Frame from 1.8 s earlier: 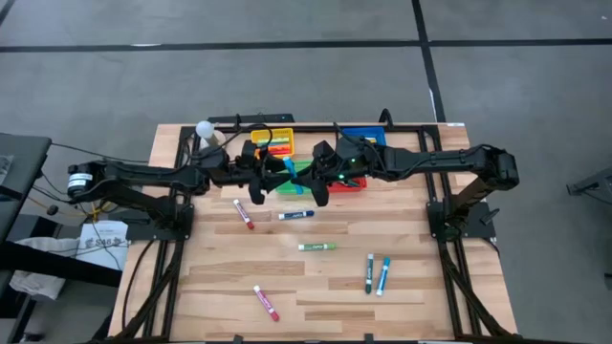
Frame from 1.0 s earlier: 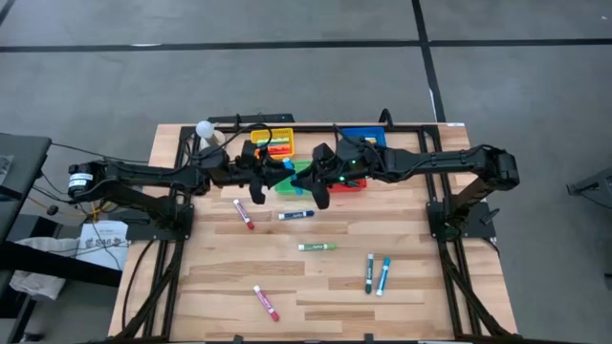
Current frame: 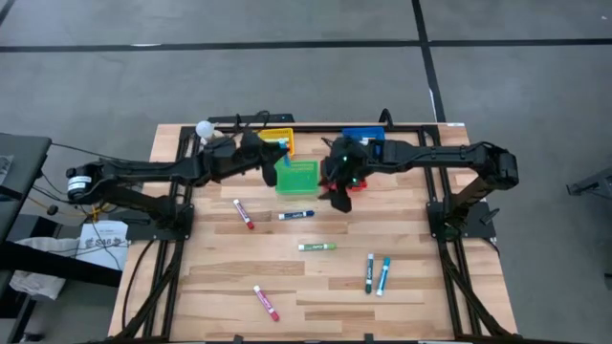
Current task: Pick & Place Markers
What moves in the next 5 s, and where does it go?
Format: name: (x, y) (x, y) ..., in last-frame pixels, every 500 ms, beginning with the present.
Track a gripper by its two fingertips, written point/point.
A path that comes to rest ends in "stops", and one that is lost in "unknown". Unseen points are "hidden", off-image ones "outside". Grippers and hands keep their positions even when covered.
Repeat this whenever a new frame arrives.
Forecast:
light blue marker: (285, 154) (268, 136) (273, 137) (272, 140) stops
robot's left gripper: (287, 145)/(289, 148) (271, 127)/(273, 130) (283, 132)/(284, 135) (278, 137)/(278, 140) (278, 143)/(278, 147) (280, 139)/(280, 146) (293, 141)/(296, 147) (285, 182)/(289, 187) (266, 201)/(272, 202) (257, 204)/(264, 205) (255, 209)/(262, 209)
robot's right gripper: (320, 198)/(320, 187) (308, 158)/(310, 148) (327, 141)/(330, 131) (348, 139)/(352, 129) (348, 139)/(351, 130) (348, 139)/(352, 130) (350, 147)/(353, 138) (353, 168)/(352, 159) (356, 160)/(356, 149) (380, 149)/(381, 137) (397, 149)/(400, 140)

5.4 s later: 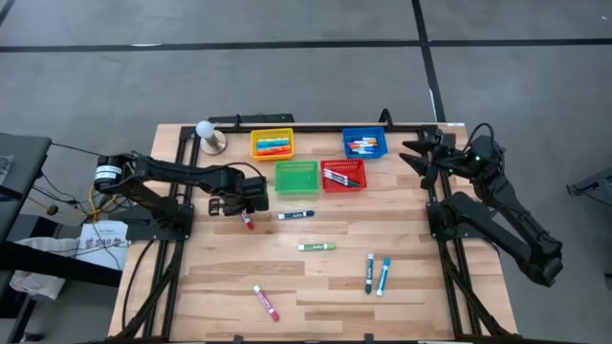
red marker: (244, 214) (245, 215) (244, 214) (242, 212) (243, 208) (249, 199) (261, 189) (278, 180) (295, 171) (301, 169) (300, 173)
robot's left gripper: (241, 214)/(248, 213) (245, 218)/(252, 216) (241, 219)/(246, 217) (242, 216)/(245, 215) (244, 209)/(247, 208) (248, 198)/(251, 198) (266, 183)/(269, 183) (292, 170)/(294, 172) (295, 166)/(296, 169) (299, 173)/(300, 176) (296, 176)/(297, 179)
robot's right gripper: (399, 153)/(401, 143) (398, 155)/(401, 146) (398, 156)/(400, 147) (401, 150)/(405, 142) (414, 157)/(417, 150) (396, 160)/(397, 154) (388, 176)/(388, 170) (388, 180)/(388, 173) stops

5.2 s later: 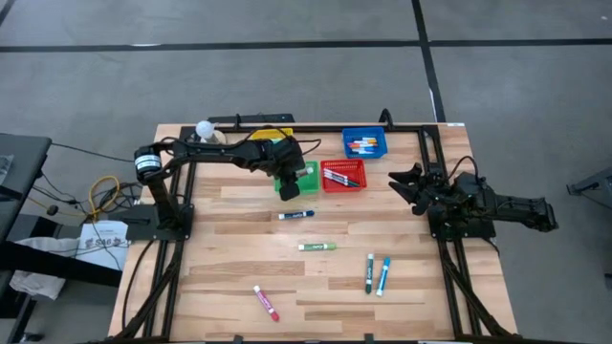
robot's left gripper: (296, 176)/(297, 180) (297, 178)/(298, 182) (297, 178)/(298, 182) (296, 180)/(297, 184) (296, 180)/(297, 185) (298, 168)/(301, 177) (302, 215)/(303, 225) (276, 265)/(284, 266) (257, 300)/(266, 297) (265, 299)/(275, 296) (268, 303)/(277, 299)

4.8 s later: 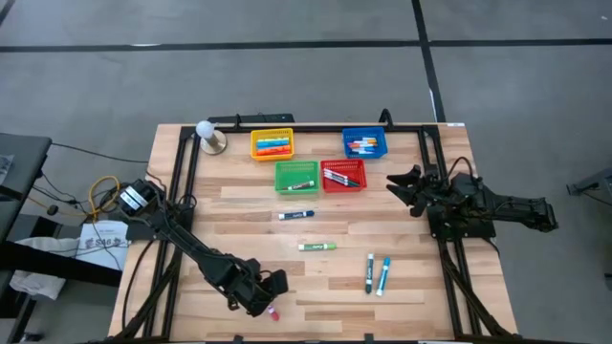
pink marker: (266, 303) (266, 303) (271, 302) (273, 305) (272, 305) (277, 273) (277, 248) (285, 197) (291, 163) (296, 151) (299, 155)
robot's left gripper: (267, 300)/(276, 297) (263, 308)/(273, 306) (267, 310)/(276, 307) (271, 311)/(278, 309) (273, 309)/(278, 308) (277, 283)/(281, 282) (279, 258)/(282, 259) (284, 209)/(287, 211) (288, 173)/(291, 176) (290, 152)/(292, 155) (297, 159)/(298, 163)

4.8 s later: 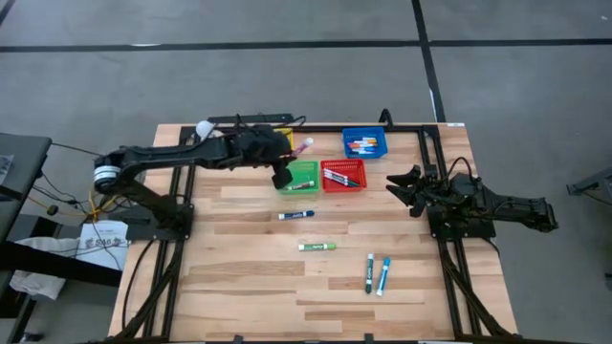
pink marker: (298, 151) (299, 161) (299, 172) (300, 176) stops
robot's left gripper: (295, 153)/(296, 157) (292, 170)/(292, 174) (291, 176)/(292, 180) (292, 178)/(292, 182) (292, 177)/(292, 183) (298, 177)/(299, 183) (304, 211)/(304, 218) (302, 212)/(303, 219) (297, 214)/(299, 222) (293, 220)/(294, 224) (297, 211)/(298, 215)

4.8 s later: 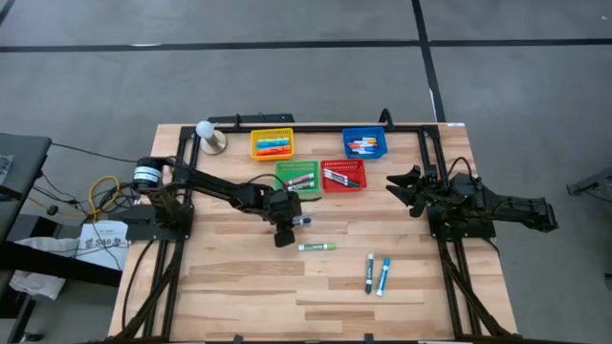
dark blue marker: (294, 222) (297, 194) (301, 167) (300, 167) (299, 174) (297, 181) stops
robot's left gripper: (293, 222)/(294, 226) (292, 171)/(293, 175) (297, 157)/(298, 160) (299, 173)/(300, 176) (299, 174)/(300, 178) (300, 166)/(302, 173) (311, 192)/(312, 202) (322, 233)/(323, 242) (323, 246)/(324, 255) (317, 246)/(319, 254) (317, 249)/(317, 252)

